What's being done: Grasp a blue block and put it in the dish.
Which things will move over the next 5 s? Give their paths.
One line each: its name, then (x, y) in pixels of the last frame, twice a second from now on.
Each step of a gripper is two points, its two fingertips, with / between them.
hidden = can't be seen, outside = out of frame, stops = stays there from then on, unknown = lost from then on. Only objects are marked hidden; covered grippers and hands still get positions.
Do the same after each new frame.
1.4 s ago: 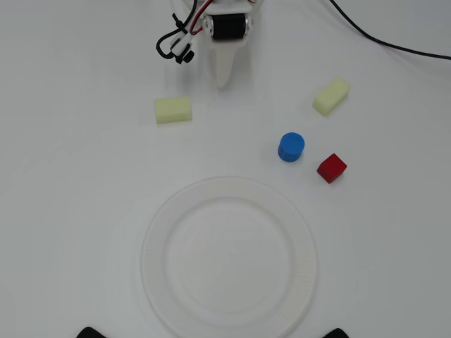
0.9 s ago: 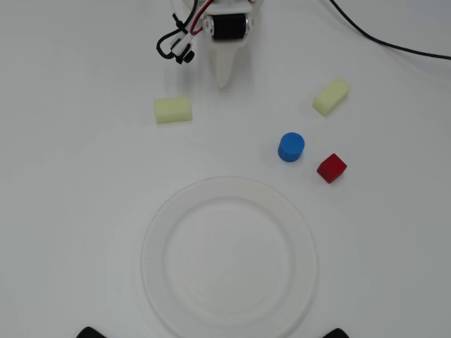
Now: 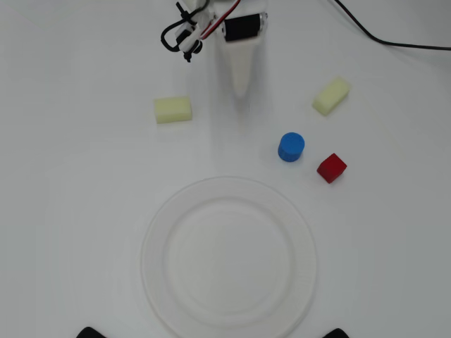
blue cylindrical block: (291, 147) (291, 147) (295, 154) (293, 148) (291, 142) (261, 158) (218, 202) (219, 211) (220, 221) (221, 225) (221, 225)
gripper: (231, 60)/(238, 88) (262, 96)/(279, 140) (281, 118)/(301, 160) (286, 133)/(304, 168) (289, 130)/(293, 137) (255, 144)/(259, 151) (209, 204)/(213, 211) (210, 210)/(214, 220) (211, 181)/(227, 224) (221, 73)/(242, 90) (221, 73)/(224, 92)

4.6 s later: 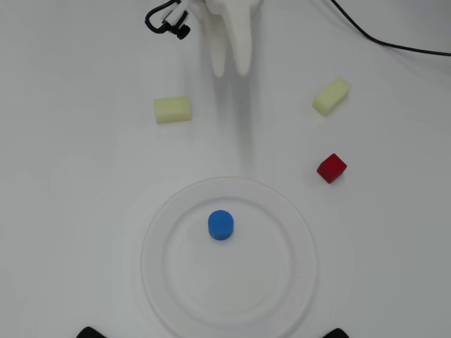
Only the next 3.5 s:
gripper: (221, 70)/(240, 86) (221, 72)/(222, 77) (222, 70)/(222, 70) stops

